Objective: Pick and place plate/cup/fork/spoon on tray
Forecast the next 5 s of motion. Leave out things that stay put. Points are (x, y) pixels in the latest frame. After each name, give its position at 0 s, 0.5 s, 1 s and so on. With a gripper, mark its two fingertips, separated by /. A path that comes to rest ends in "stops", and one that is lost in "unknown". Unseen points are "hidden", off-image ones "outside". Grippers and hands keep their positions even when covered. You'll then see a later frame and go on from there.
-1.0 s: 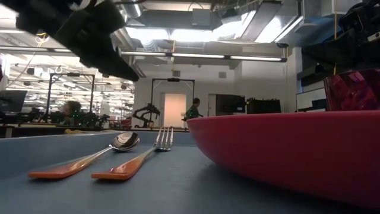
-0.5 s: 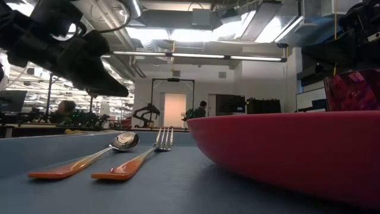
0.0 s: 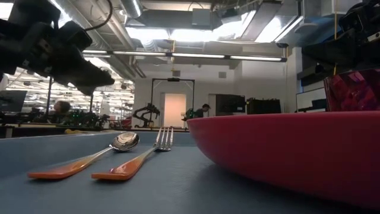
robot's left gripper: (112, 79)/(110, 76) (98, 80)/(95, 78) (91, 58)/(87, 56) (90, 47)/(86, 44) stops

